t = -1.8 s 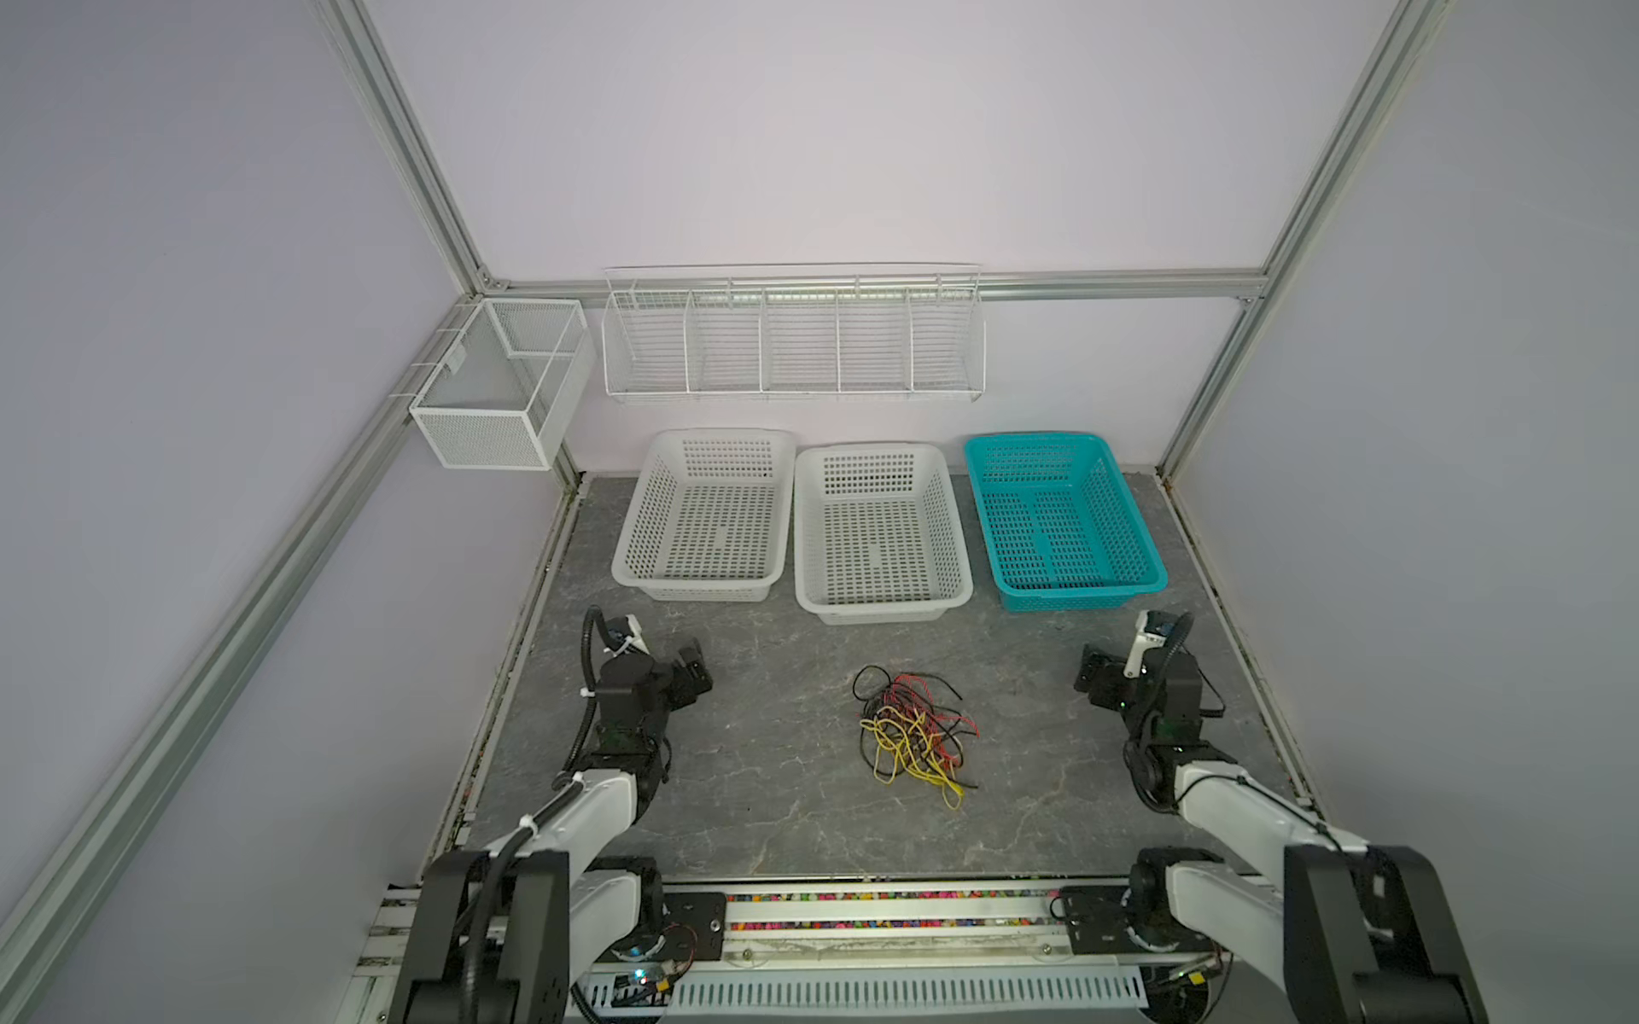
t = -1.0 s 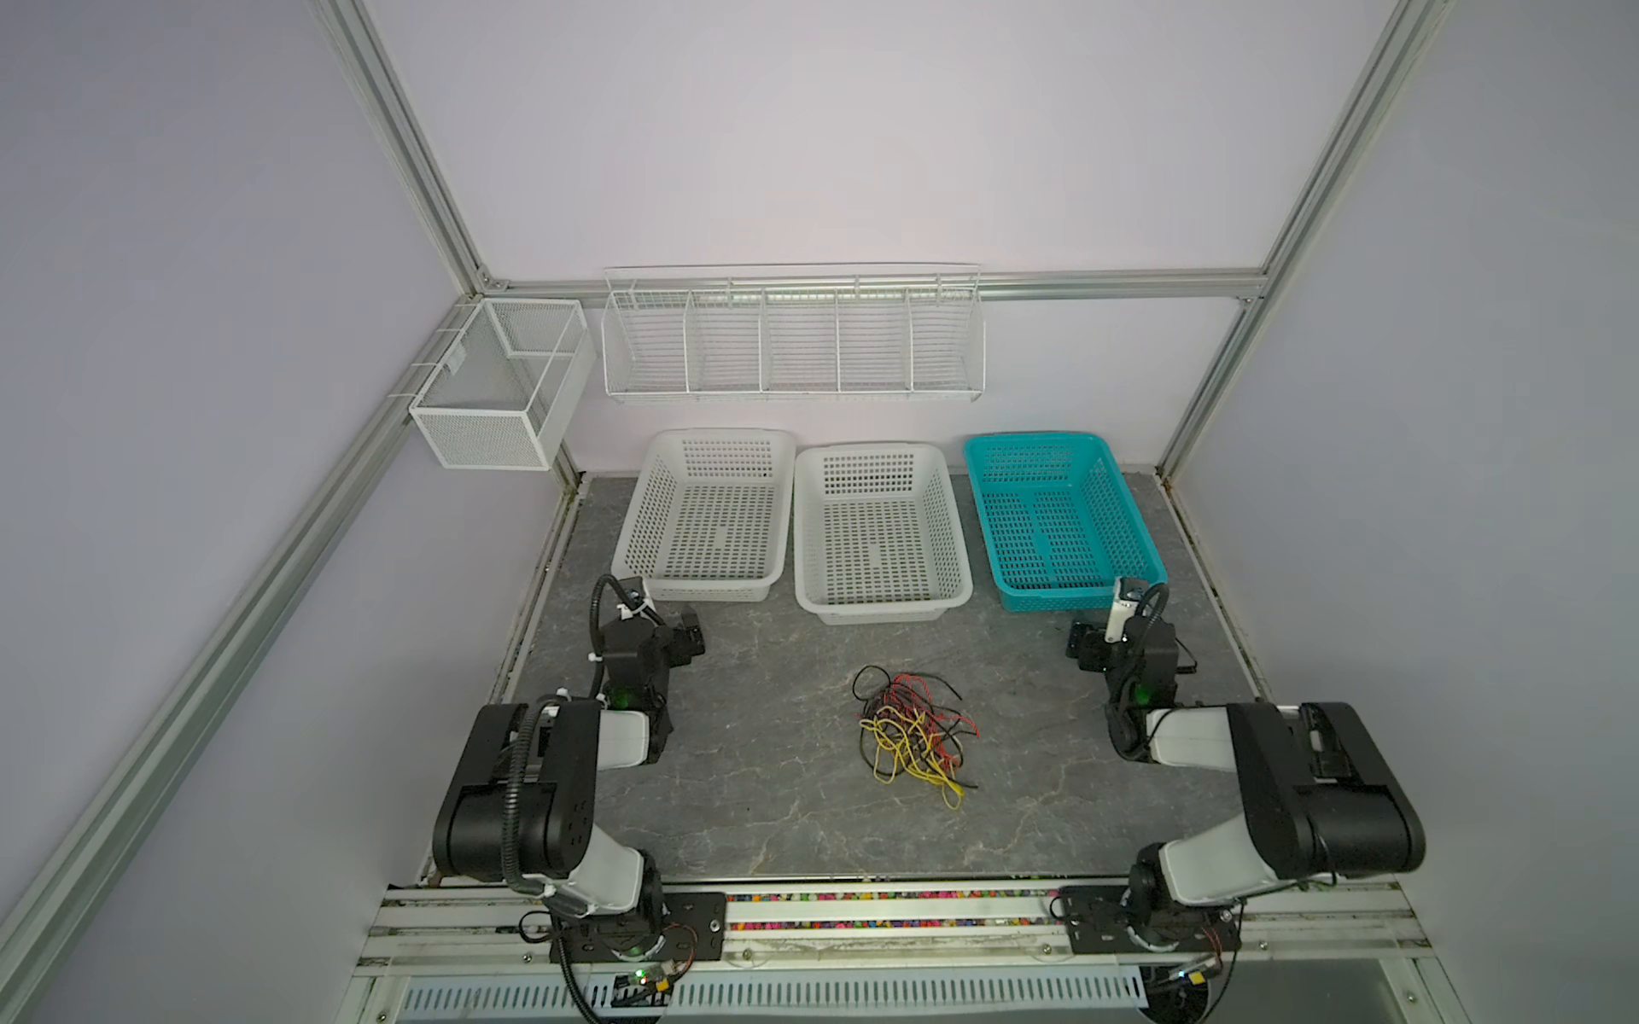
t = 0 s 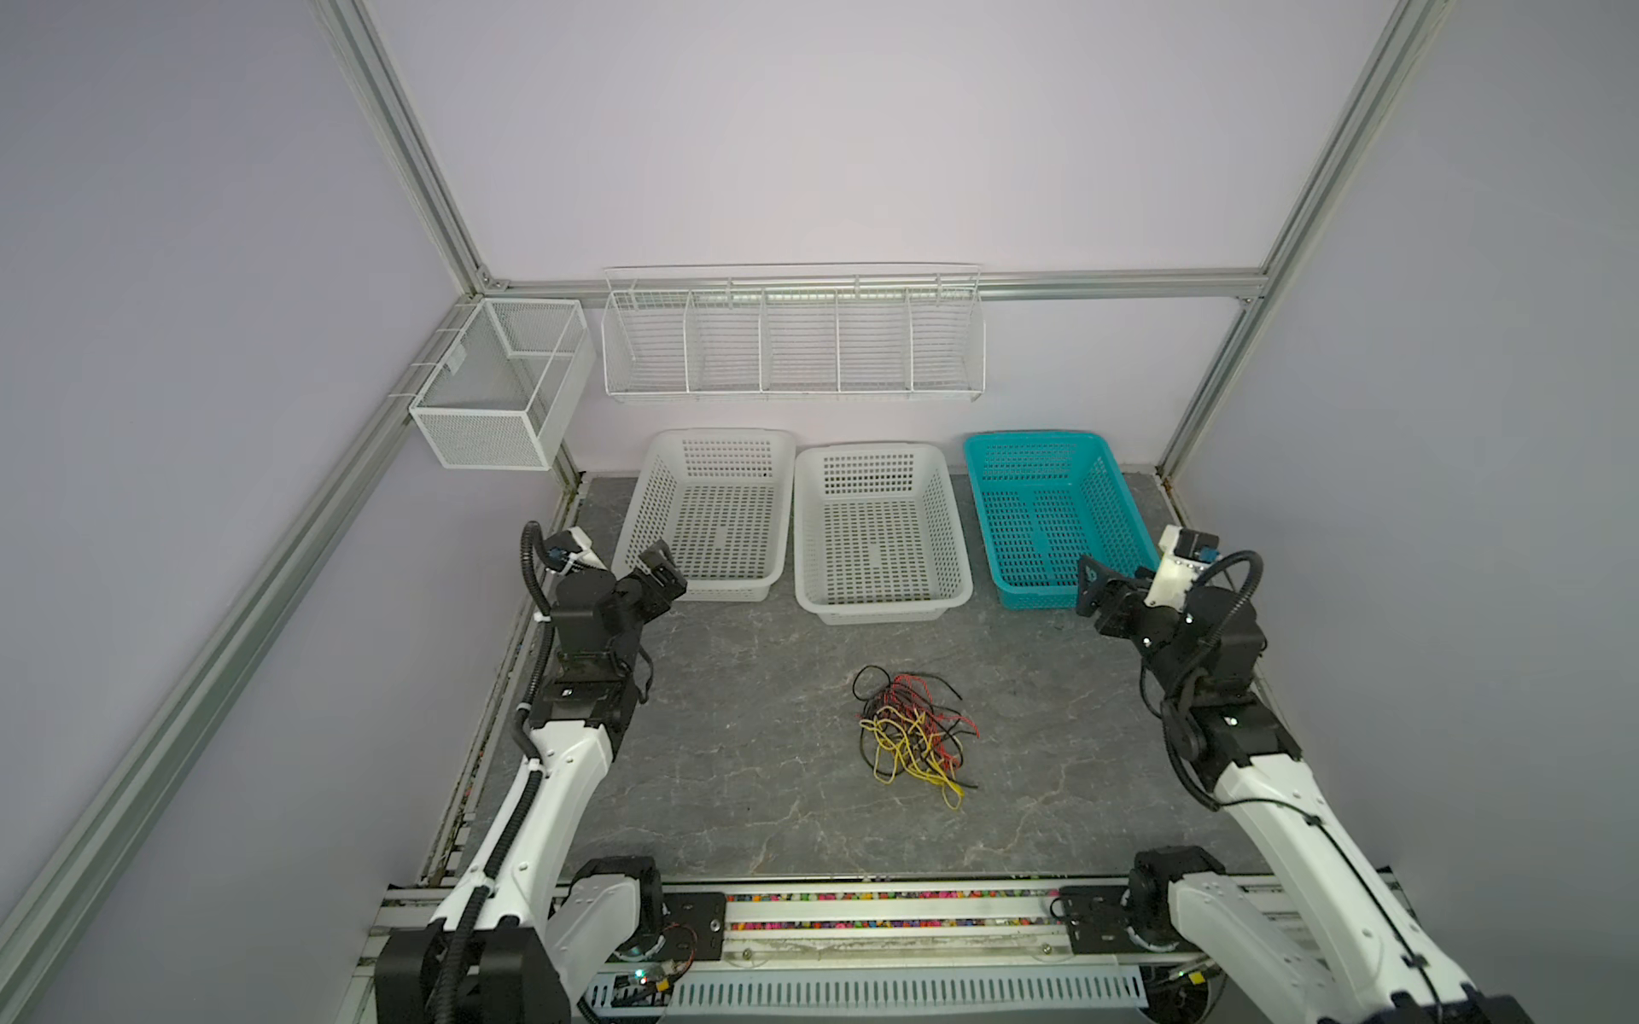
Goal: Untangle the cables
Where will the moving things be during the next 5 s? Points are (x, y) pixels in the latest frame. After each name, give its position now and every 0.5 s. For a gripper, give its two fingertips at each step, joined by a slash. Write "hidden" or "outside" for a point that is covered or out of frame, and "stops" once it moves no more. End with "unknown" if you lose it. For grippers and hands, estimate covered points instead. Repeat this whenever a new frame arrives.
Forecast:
black cable: (901, 707) (901, 707) (901, 707) (897, 708) (889, 705) (881, 700) (881, 701) (867, 701) (863, 701) (863, 699) (869, 675)
black cable: (912, 722) (912, 722) (912, 722) (909, 725) (901, 727) (895, 726) (898, 724) (885, 731) stops
black cable: (914, 727) (914, 727) (914, 727) (911, 729) (904, 731) (897, 731) (901, 730) (887, 736) stops
yellow cable: (909, 750) (909, 750) (909, 750) (906, 756) (901, 763) (899, 770) stops
red cable: (922, 719) (922, 719) (922, 719) (918, 721) (909, 721) (899, 720) (896, 720) stops
left gripper: (658, 543)/(684, 586) (750, 596)/(753, 640) (784, 652)/(778, 691) (813, 686)/(804, 723) (834, 712)/(828, 745) (846, 729)/(845, 756) (867, 735)/(865, 759) (863, 739)/(860, 760) stops
right gripper: (1083, 558)/(1078, 609) (976, 666)/(1009, 714) (931, 685)/(949, 723) (915, 696)/(931, 727) (903, 701)/(923, 730) (896, 703)/(917, 731) (899, 705)/(917, 730) (911, 688)/(907, 713) (906, 681)/(892, 709) (865, 669)/(868, 685) (868, 626)/(875, 637)

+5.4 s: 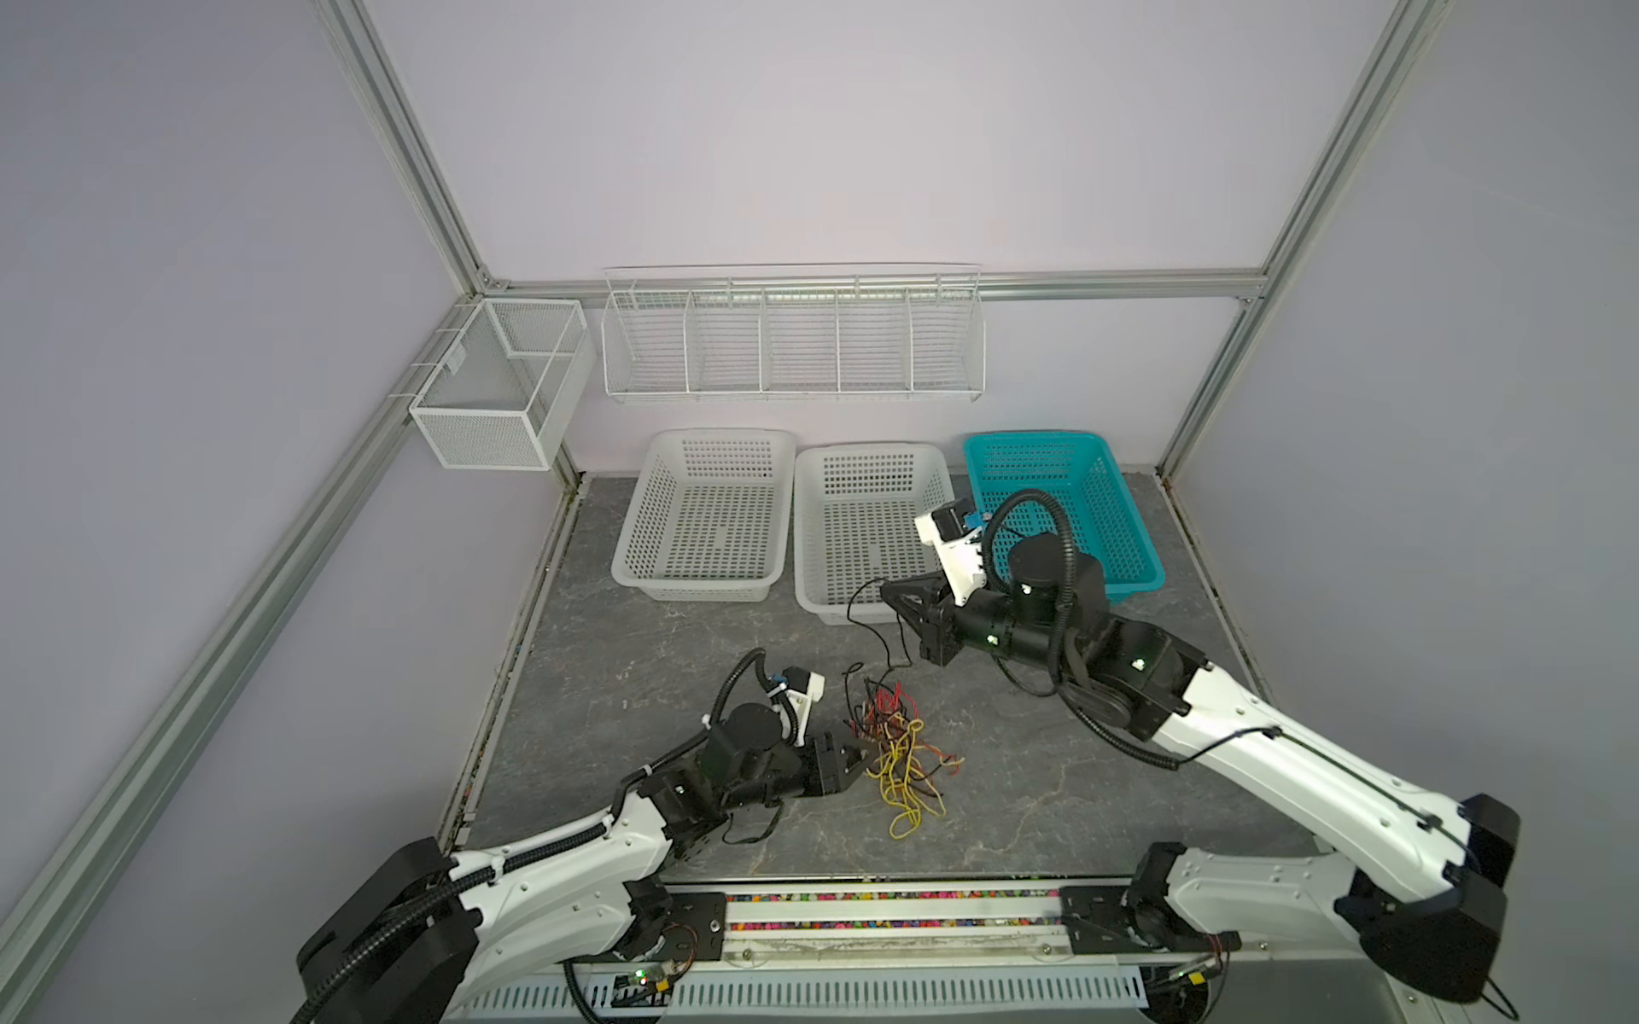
black cable: (876, 650) (904, 634) (915, 619) (921, 631) (942, 688) (952, 713) (944, 719) (929, 718) (914, 717) stops
black cable: (878, 722) (897, 713) (923, 720) (925, 721) (912, 712) (915, 715) (907, 713) (897, 716) (886, 719) stops
black cable: (881, 732) (899, 726) (923, 732) (922, 729) (908, 720) (906, 720) (898, 718) (890, 720) (881, 722) stops
yellow cable: (904, 773) (907, 772) (910, 767) (907, 758) (893, 731) (885, 715) (872, 705) (862, 707) (853, 709) stops
red cable: (891, 727) (912, 728) (926, 742) (923, 729) (907, 694) (914, 688) (908, 683) (892, 682) (876, 681) stops
left gripper: (866, 753)/(863, 771) (875, 755)/(873, 770) (885, 751)/(883, 764) (894, 746)/(892, 760) (906, 742)/(903, 756) (902, 729)/(900, 744) (886, 720)/(886, 735) (873, 722)/(873, 736) (860, 724)/(860, 737) stops
right gripper: (881, 586)/(886, 596) (922, 543)/(925, 556) (950, 519)/(953, 532) (945, 559)/(950, 572) (968, 646)/(972, 659) (985, 687)/(991, 708) (977, 694)/(985, 726) (943, 681)/(949, 711) (909, 668)/(914, 696) (894, 654)/(900, 676) (899, 648)/(903, 667)

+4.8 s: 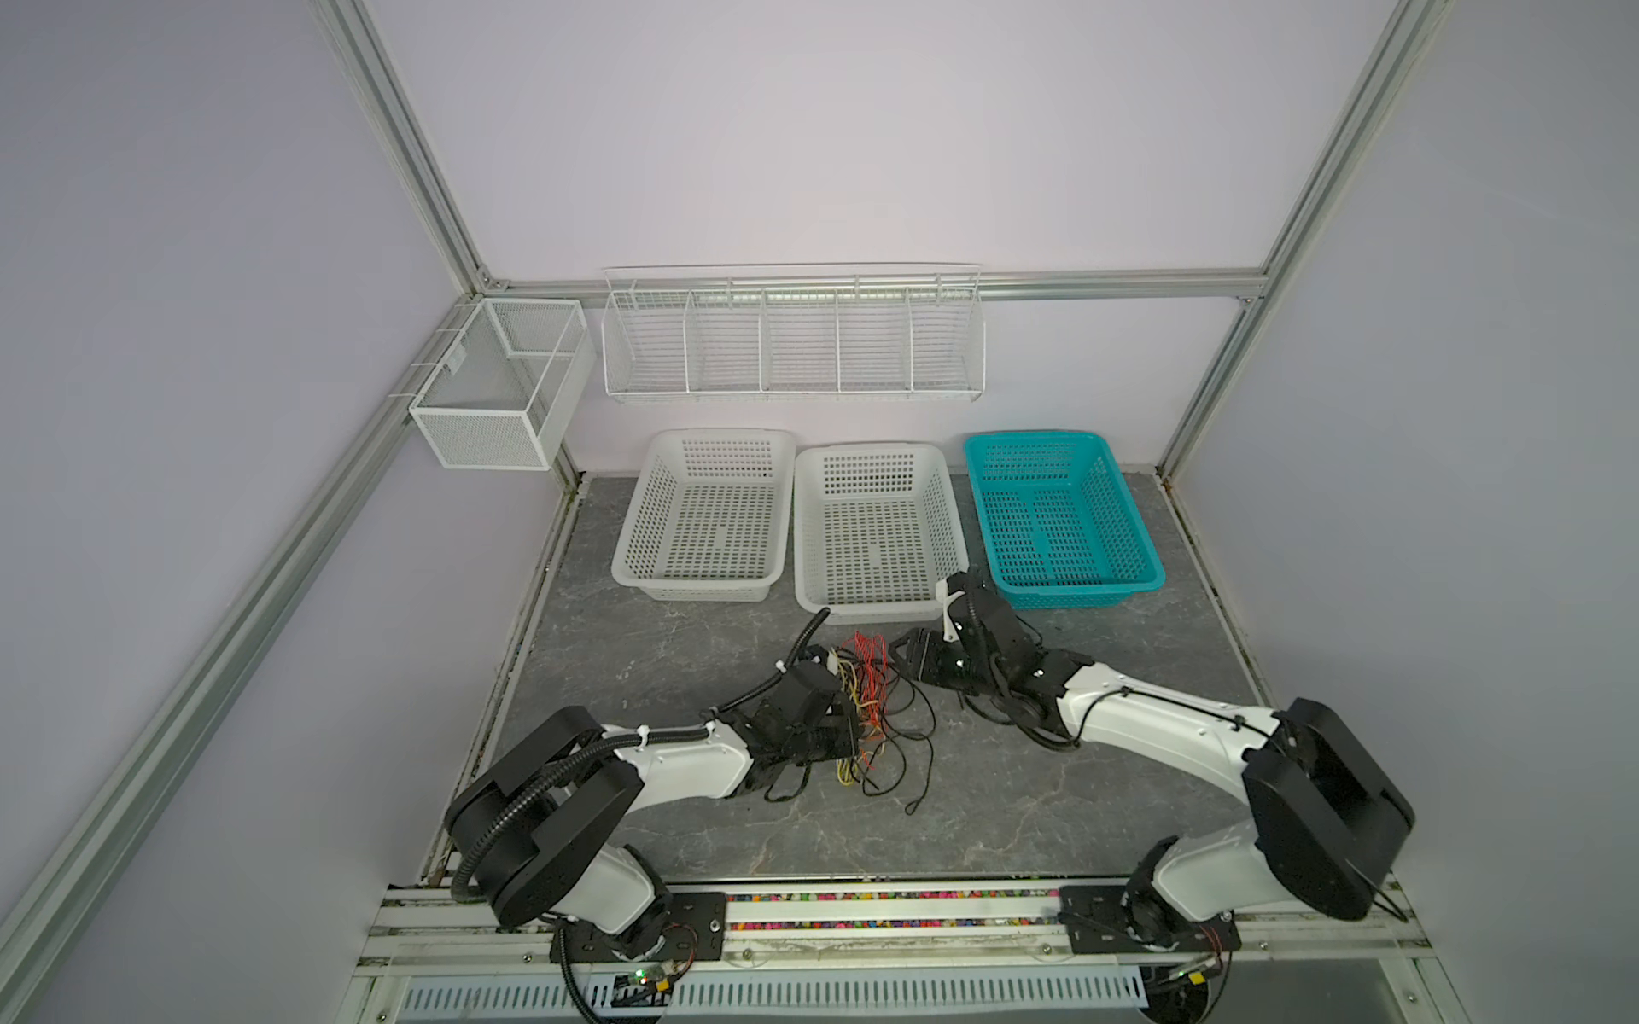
black cable: (909, 714) (904, 717) (940, 678) (996, 699) (1053, 719) (1030, 629) (1008, 538) (928, 487) (897, 505) (894, 547) (882, 548)
black cable: (886, 722) (878, 727) (871, 717) (864, 716) (858, 714) (847, 713) stops
black cable: (881, 724) (873, 730) (863, 722) (857, 718) (850, 714) (839, 714) stops
yellow cable: (853, 712) (840, 722) (819, 730) (811, 722) (802, 714) (788, 717) stops
red cable: (871, 686) (860, 694) (855, 701) (849, 712) (843, 722) (831, 720) stops
left gripper: (858, 730)/(858, 742) (845, 740)/(845, 753) (830, 748)/(830, 760) (818, 750)/(817, 764) (807, 753)/(804, 768) stops
right gripper: (891, 645)/(896, 663) (912, 653)/(912, 673) (976, 599)/(981, 614) (1022, 603)/(1027, 617) (1068, 607)/(1073, 620) (1049, 507)/(1054, 519) (1031, 407)/(1036, 419) (939, 360)/(944, 373) (886, 400)/(891, 416) (876, 488)/(884, 501) (869, 485)/(886, 514)

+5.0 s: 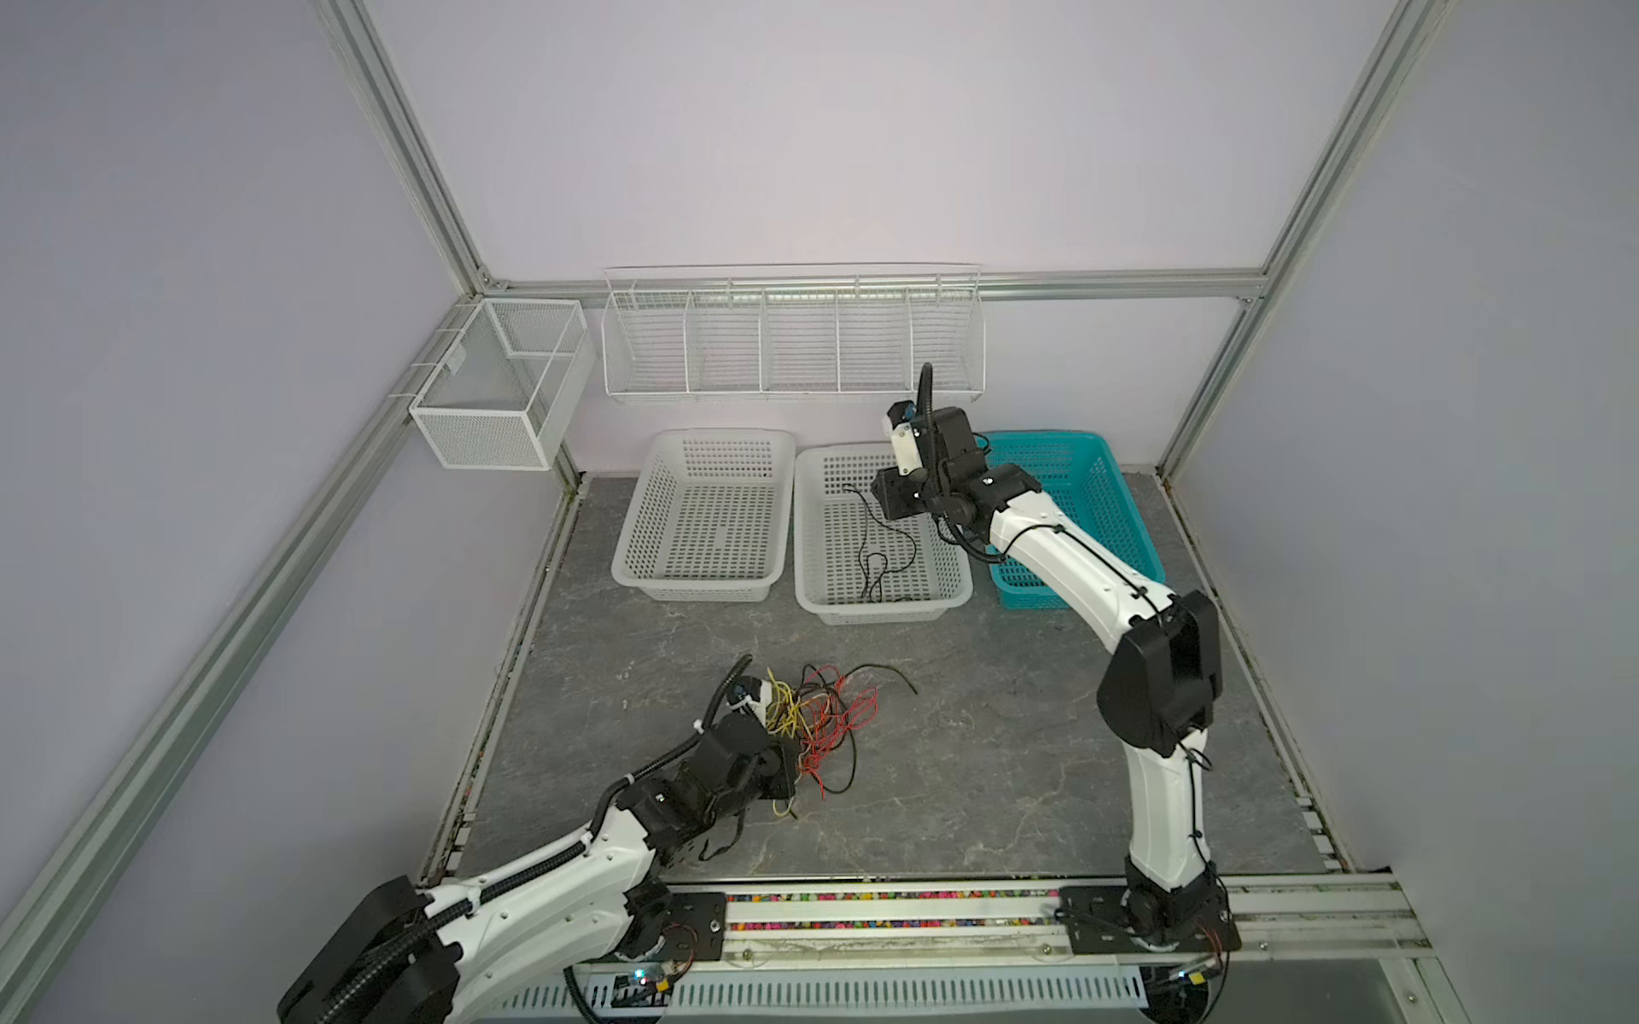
black cable: (843, 712) (853, 717) (863, 722) (877, 727) (893, 724) (916, 719) (922, 719) (892, 713) (887, 698) (901, 694) (940, 683)
black cable: (832, 714) (846, 720) (858, 722) (872, 724) (885, 722) (902, 716) (905, 712) (884, 711) (879, 701) (891, 698) (920, 689)
yellow cable: (784, 722) (799, 723) (814, 719) (828, 725) (833, 727) (837, 729) (831, 726) (826, 723) (822, 719) (819, 723) (810, 730)
red cable: (830, 722) (844, 729) (858, 732) (871, 737) (882, 739) (891, 729) (883, 728) (874, 728) (876, 724) (873, 729) (854, 738)
left gripper: (796, 760)/(794, 776) (811, 755)/(808, 772) (827, 750)/(822, 771) (843, 753)/(832, 776) (842, 755)/(835, 773) (837, 755)/(832, 771) (832, 755)/(826, 771) (828, 754)/(823, 771) (825, 750)/(819, 771) (821, 755)/(817, 773) (810, 761)/(807, 777)
right gripper: (868, 484)/(886, 515) (896, 561)/(922, 596) (896, 724)/(932, 753) (895, 703)/(914, 730) (913, 687)/(920, 700) (966, 671)/(971, 684) (982, 686)/(993, 706) (945, 711)/(969, 747) (927, 723)/(939, 750) (948, 702)/(955, 722) (1022, 652)/(1027, 666)

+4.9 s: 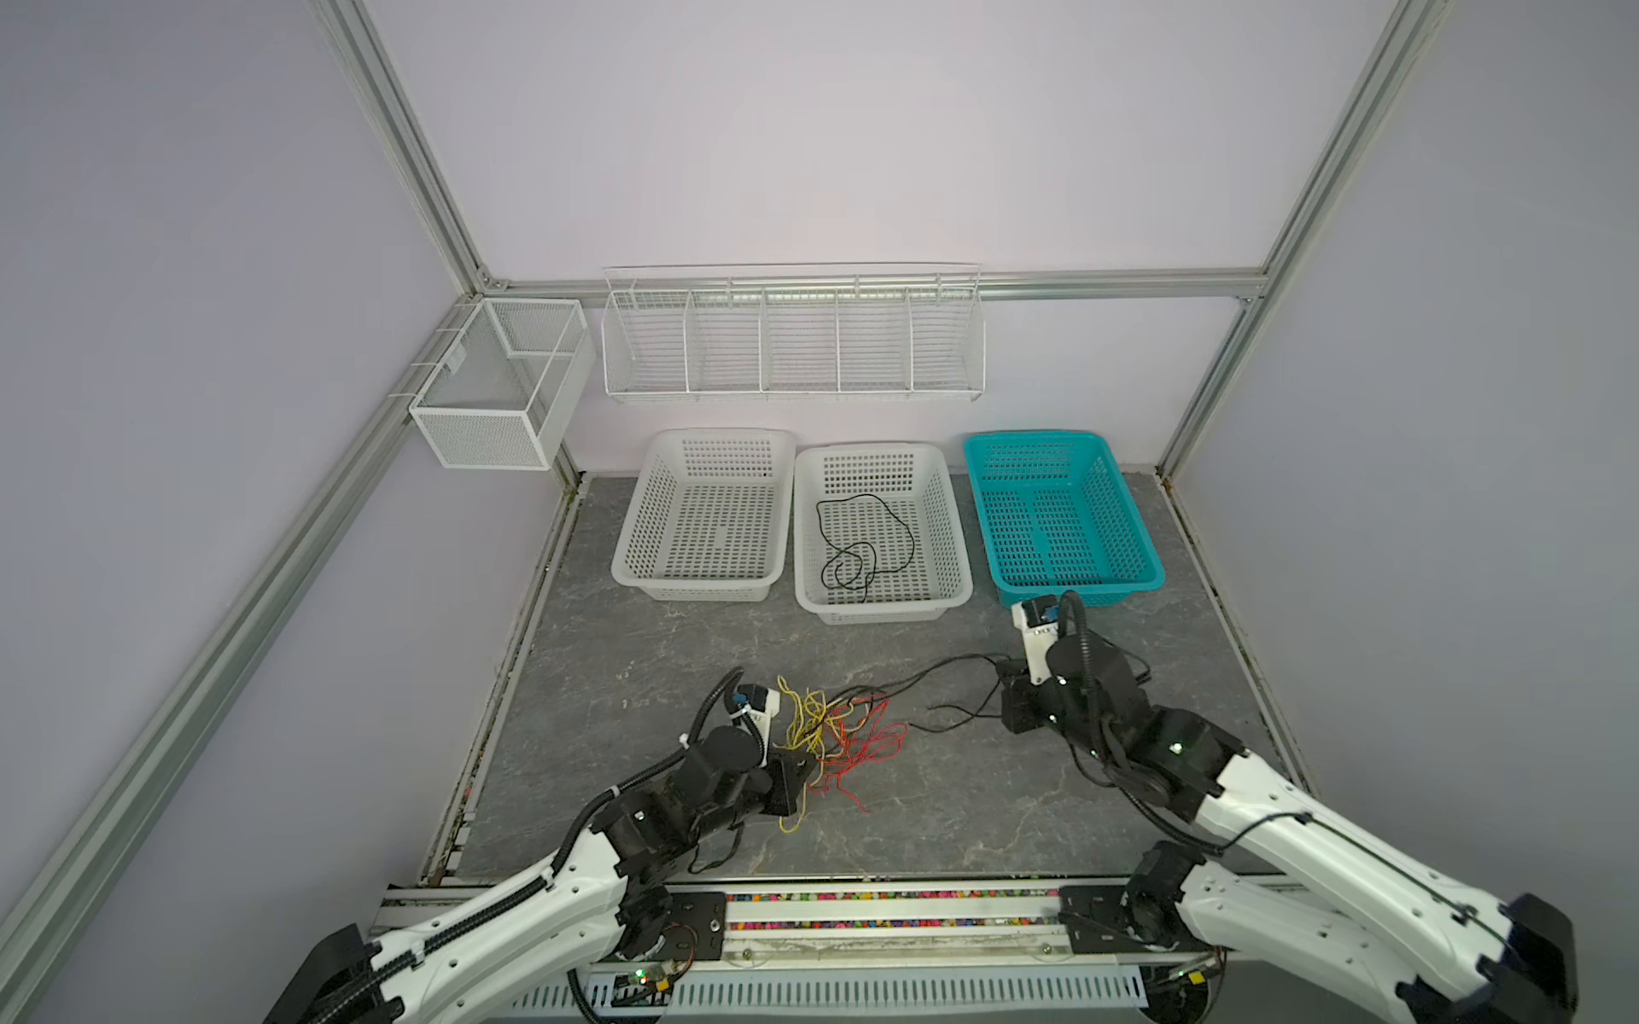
black cable: (927, 689) (976, 669) (988, 672) (960, 722) (953, 735) (951, 735) (960, 745) (894, 650) (896, 586) (904, 507) (890, 503)
black cable: (912, 694) (942, 677) (943, 677) (910, 707) (901, 714) (901, 714) (908, 722) (899, 701) (876, 707) stops
right gripper: (999, 663)/(1004, 678) (1086, 620)/(1091, 634) (1093, 622)/(1101, 637) (999, 694)/(1027, 726) (892, 710)/(927, 743) (863, 713)/(890, 742) (867, 710)/(882, 730) (912, 568)/(919, 581) (948, 512)/(953, 525) (958, 428)/(963, 440) (914, 430)/(921, 444)

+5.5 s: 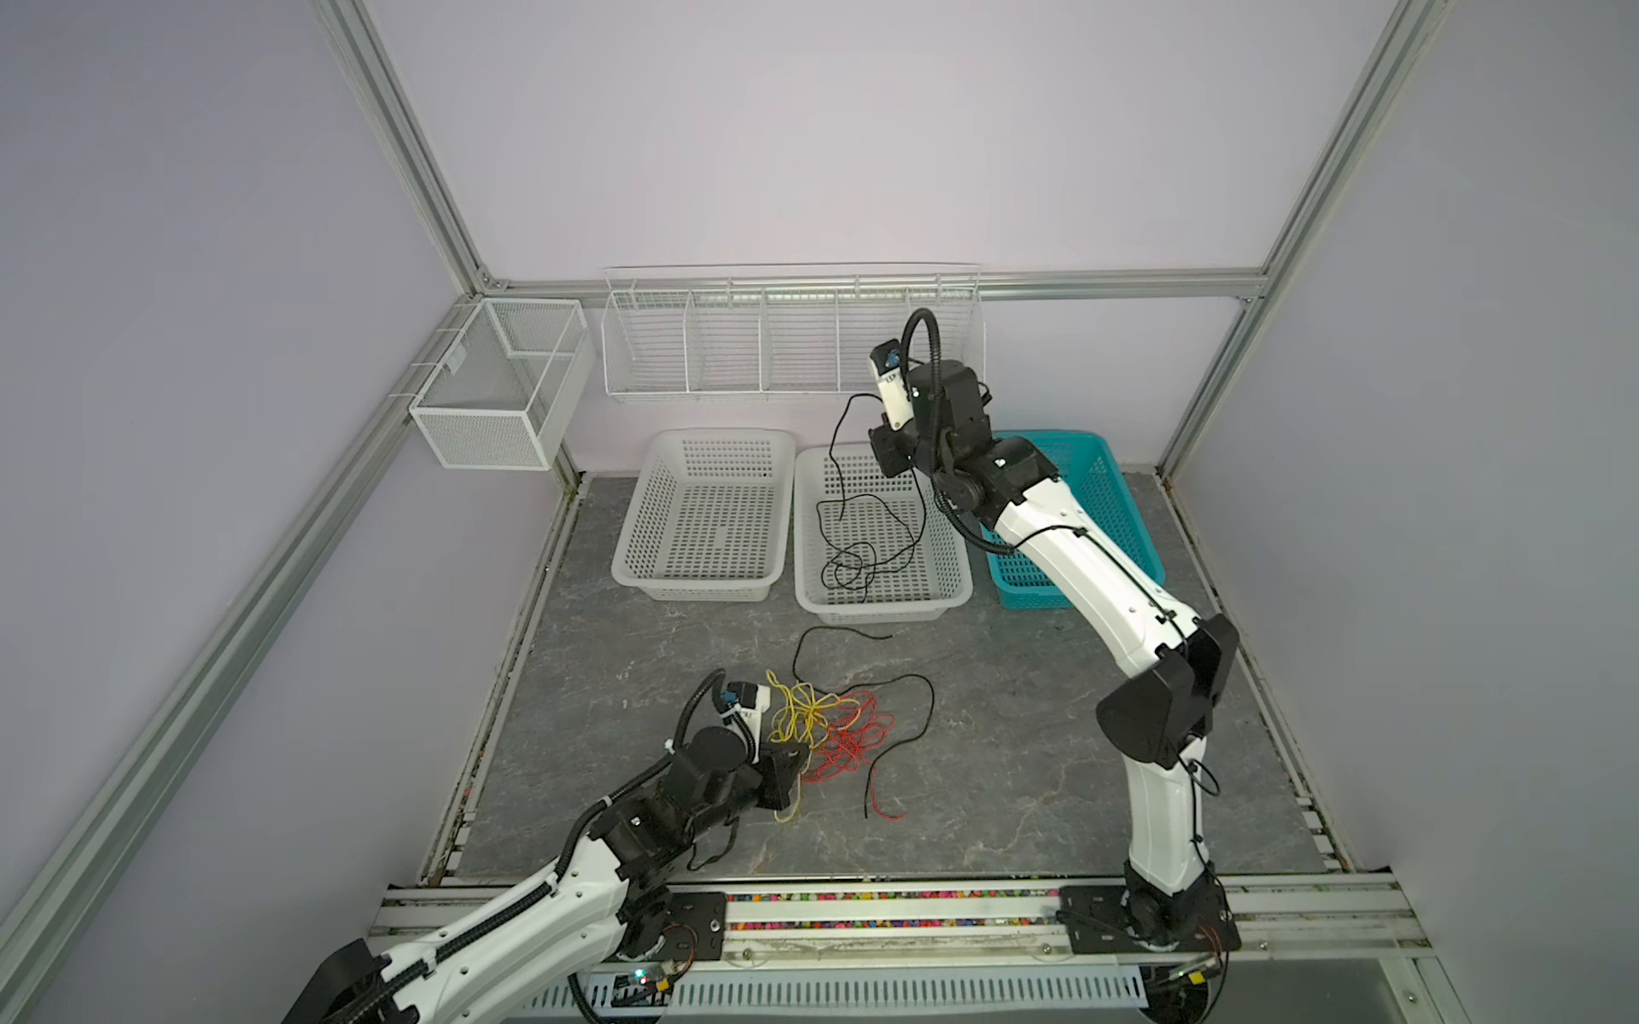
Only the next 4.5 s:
black cable: (876, 499) (876, 527) (873, 540) stops
black cable: (873, 696) (873, 696) (873, 696) (873, 696) (873, 696) (873, 696) (875, 688) (897, 667) (926, 623) (922, 543)
right gripper: (871, 433)/(878, 448) (866, 492)/(878, 510) (863, 500)/(883, 527) (887, 607)/(917, 635) (896, 675)/(925, 705) (898, 687)/(919, 714) (909, 665)/(920, 684) (940, 617)/(948, 631) (975, 556)/(982, 568) (980, 481)/(987, 494)

